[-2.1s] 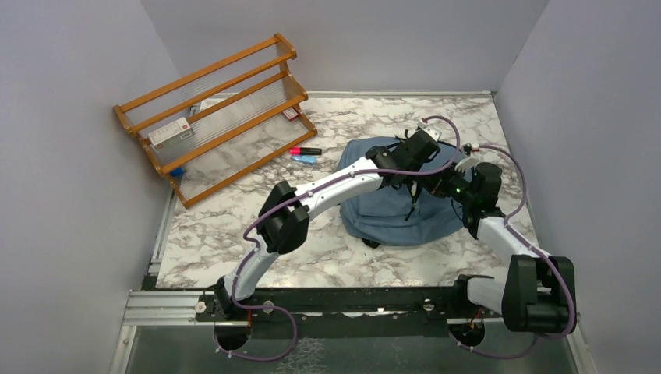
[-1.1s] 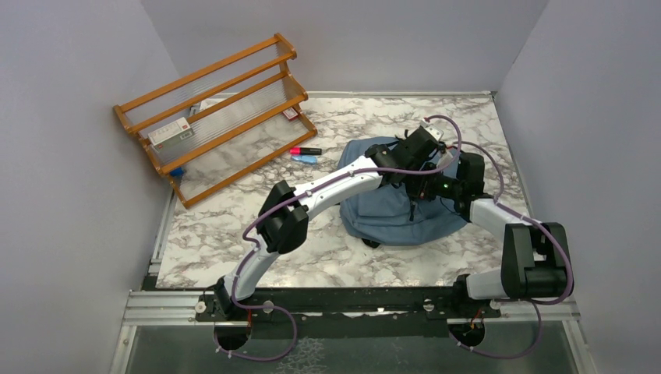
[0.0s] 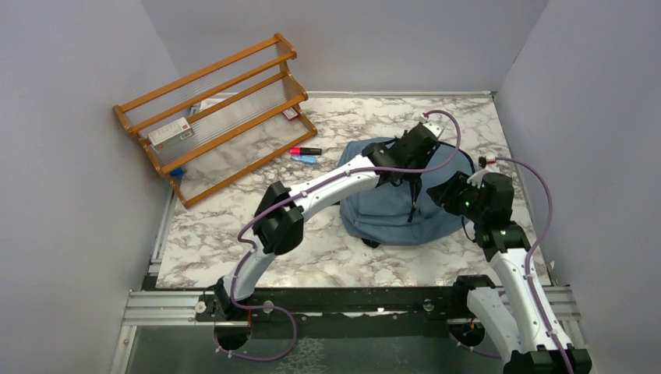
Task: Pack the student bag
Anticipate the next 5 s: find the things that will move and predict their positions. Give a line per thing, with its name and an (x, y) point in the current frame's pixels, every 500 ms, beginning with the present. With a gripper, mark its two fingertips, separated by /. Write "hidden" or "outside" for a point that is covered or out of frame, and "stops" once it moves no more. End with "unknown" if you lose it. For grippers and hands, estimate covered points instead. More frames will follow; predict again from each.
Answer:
orange highlighter: hidden (308, 198) (308, 198) (308, 198) (308, 198) (303, 199) (300, 195) (326, 190) (351, 192) (360, 196) (360, 194)
robot's left gripper: (403, 165)/(414, 172) (365, 170)/(379, 177) (288, 172)/(308, 171) (289, 186)/(309, 185) (293, 187)/(309, 185) (297, 185)/(304, 185) (297, 179)/(302, 179) (300, 146)/(306, 145) (358, 174)/(363, 174) stops
robot's right gripper: (429, 190)/(437, 193) (430, 195)/(438, 199) (428, 196)/(436, 200) (428, 198)/(436, 201) (428, 198)/(436, 202) (428, 198)/(436, 202) (422, 199)/(429, 202) (409, 189)/(414, 193) (401, 187)/(406, 190) (375, 187)/(381, 190) (363, 187)/(369, 189)

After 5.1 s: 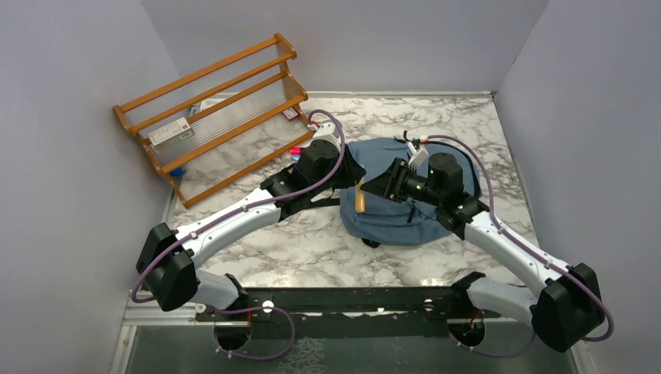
orange highlighter: (359, 194) (361, 195) (382, 190) (426, 185) (454, 192) (458, 192) (456, 193) (450, 194) (431, 193) (423, 183) hidden
robot's left gripper: (358, 171)/(364, 171) (360, 172)/(365, 172) (354, 173)/(371, 173) (367, 172)/(386, 174) (398, 168)/(418, 174) (394, 163)/(414, 171) (396, 168)/(414, 177) (401, 172)/(405, 175) stops
robot's right gripper: (361, 187)/(367, 189) (359, 187)/(361, 188) (376, 185)/(379, 186) (445, 183)/(448, 184) (456, 190)/(459, 191) (458, 190)/(461, 192) (457, 191)/(459, 193) (454, 193)/(457, 195) (428, 191)/(431, 192) (421, 176)/(423, 177) (414, 169)/(417, 170)

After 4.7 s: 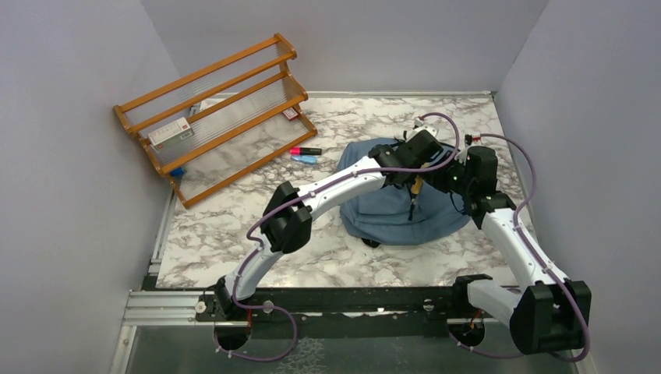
robot's left gripper: (403, 171)/(403, 171) (403, 173)/(403, 173) (403, 173)/(403, 173) (402, 173)/(402, 173) (403, 174)/(403, 174) (403, 169)/(411, 172) (377, 136)/(389, 140) (308, 146)/(322, 146) (289, 150)/(301, 147) (295, 149)/(306, 147) (303, 141)/(314, 139)
robot's right gripper: (421, 172)/(423, 173) (409, 172)/(411, 173) (402, 187)/(403, 188) (399, 186)/(405, 189) (420, 181)/(427, 184) (432, 192)/(439, 196) (432, 196)/(440, 199) stops

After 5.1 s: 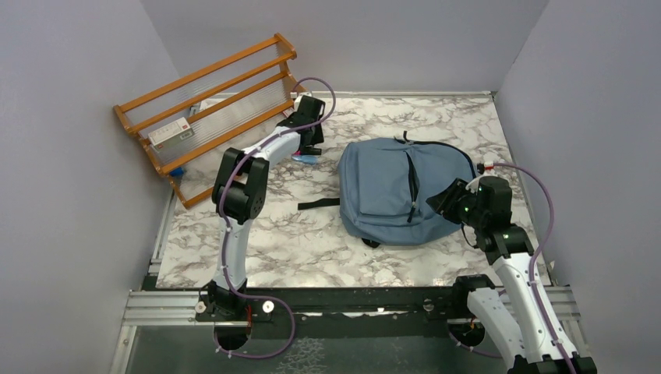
black highlighter with pink cap: (306, 151) (306, 151) (304, 157) (296, 168) (293, 171) (292, 172) (292, 172) (293, 170) (295, 170) (305, 168) (331, 173)
small light blue pen: (305, 159) (305, 159) (302, 164) (292, 176) (286, 179) stops
robot's left gripper: (305, 140)/(316, 138) (308, 144)/(319, 143) (308, 151)/(318, 151) (301, 165)/(312, 166) (293, 178)/(304, 178) (291, 164)/(303, 164) (289, 168)/(301, 167) (288, 172)/(300, 171) (290, 173)/(300, 173) (300, 176)/(306, 176) (346, 181)/(353, 182)
robot's right gripper: (429, 199)/(436, 203) (428, 200)/(436, 204) (428, 200)/(435, 204) (427, 200)/(435, 204) (427, 200)/(434, 204) (427, 201)/(434, 204) (427, 201)/(434, 204) (427, 201)/(434, 205) (427, 201)/(434, 205) (426, 199)/(434, 203) (408, 185)/(412, 190)

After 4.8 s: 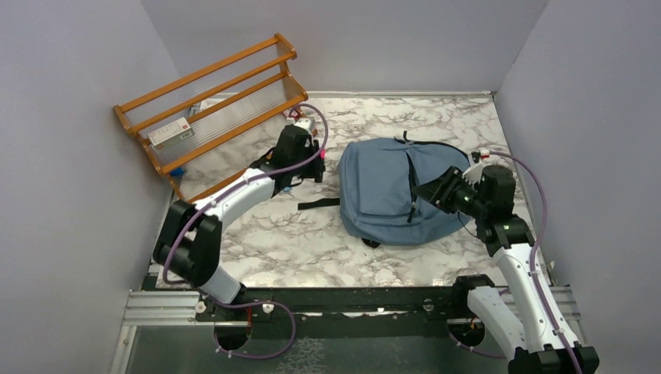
black highlighter with pink cap: (320, 166) (348, 182) (375, 198) (384, 202) (389, 204) (408, 195) (434, 196) (446, 202) (445, 203) (441, 203) (429, 190)
robot's left gripper: (319, 168)/(325, 168) (362, 199)/(368, 200) (377, 202)/(383, 204) (384, 205)/(390, 207) (388, 207)/(394, 209) (386, 203)/(401, 208) (395, 171)/(416, 177) (391, 170)/(412, 178) (393, 166)/(413, 176) (401, 174)/(404, 175) (403, 173)/(403, 173)
robot's right gripper: (413, 189)/(420, 193) (405, 188)/(409, 194) (396, 193)/(400, 200) (390, 196)/(394, 202) (390, 200)/(391, 202) (409, 185)/(412, 187) (442, 196)/(445, 198) (447, 196)/(450, 199) (447, 199)/(450, 201) (445, 199)/(448, 201) (426, 187)/(429, 189)

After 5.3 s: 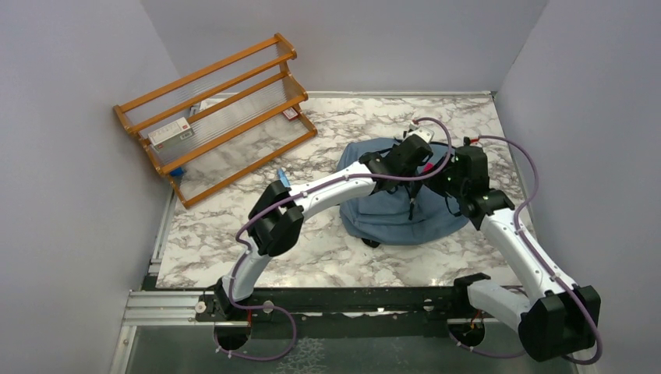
robot's left gripper: (401, 172)/(401, 172) (401, 173)/(401, 173) (401, 172)/(401, 172) (401, 172)/(401, 172) (400, 173)/(400, 173) (397, 161)/(407, 166) (331, 151)/(345, 154) (275, 164)/(293, 162) (274, 173)/(291, 171) (274, 180)/(289, 178) (279, 183)/(288, 181)
robot's right gripper: (423, 175)/(426, 177) (422, 166)/(425, 167) (409, 174)/(412, 176) (399, 183)/(402, 185) (399, 181)/(405, 185) (426, 173)/(434, 177) (432, 183)/(440, 187) (431, 191)/(439, 194) stops

